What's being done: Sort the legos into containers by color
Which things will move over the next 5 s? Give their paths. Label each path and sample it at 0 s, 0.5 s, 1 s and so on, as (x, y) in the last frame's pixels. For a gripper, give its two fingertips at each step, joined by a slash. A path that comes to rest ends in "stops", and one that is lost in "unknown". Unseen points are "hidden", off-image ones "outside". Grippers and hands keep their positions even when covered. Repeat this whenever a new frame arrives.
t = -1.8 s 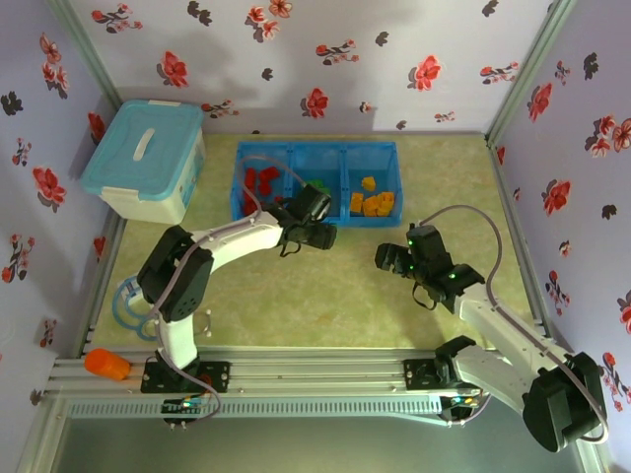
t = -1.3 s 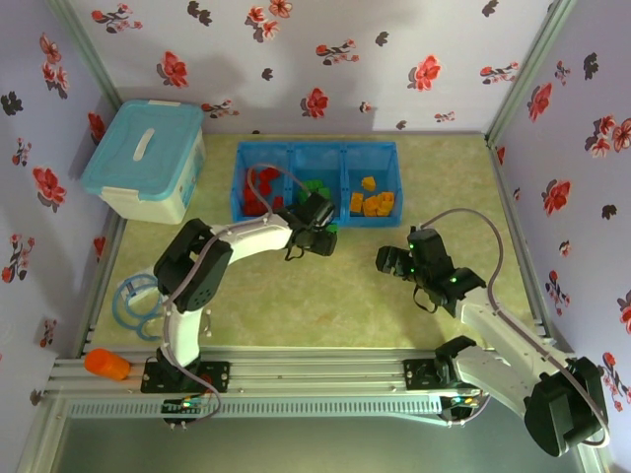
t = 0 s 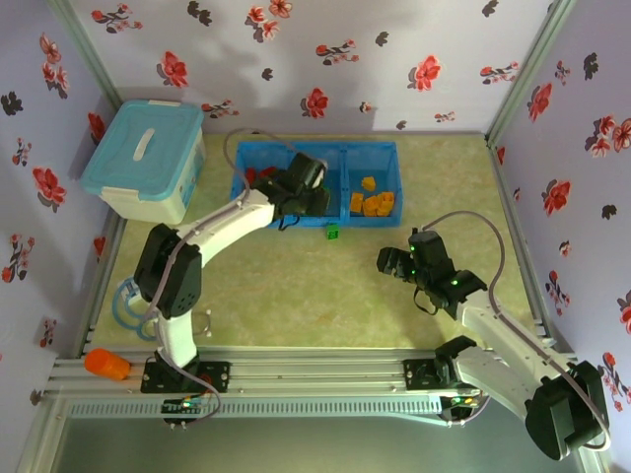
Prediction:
green square lego brick: (332, 232) (332, 232) (332, 232) hidden hidden hidden hidden hidden (317, 194) stops
robot's left gripper: (312, 199)/(321, 201) (291, 195)/(316, 200) (266, 226)/(291, 229) (245, 263)/(269, 263) (237, 268)/(260, 268) (236, 268)/(258, 267) (228, 264)/(250, 264) (216, 266)/(241, 265) (200, 261)/(233, 259) (169, 252)/(210, 247) (161, 253)/(201, 247)
robot's right gripper: (386, 256)/(415, 263) (383, 257)/(411, 264) (354, 251)/(383, 252) (329, 236)/(352, 235) (327, 232)/(343, 231) (324, 235)/(333, 234) (314, 190)/(323, 189) (306, 201)/(336, 195) (337, 210)/(370, 205) (403, 230)/(444, 230) (433, 249)/(474, 256)

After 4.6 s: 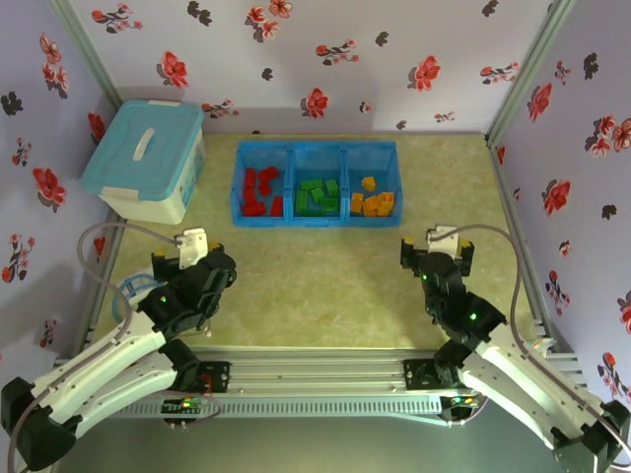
robot's left gripper: (165, 250)/(206, 244) (159, 255)/(199, 249) (156, 264)/(195, 256) (151, 264)/(190, 252) (152, 254)/(189, 243) (156, 249)/(192, 239) (158, 237)/(195, 226) (156, 234)/(192, 223) (167, 231)/(203, 226) (165, 214)/(201, 210) (168, 219)/(203, 215)
robot's right gripper: (414, 237)/(455, 239) (433, 252)/(473, 258) (436, 256)/(475, 264) (448, 250)/(486, 265) (447, 244)/(482, 259) (445, 229)/(479, 244) (439, 223)/(473, 235) (427, 225)/(462, 233) (428, 220)/(462, 228) (435, 212)/(468, 222) (435, 212)/(468, 222)

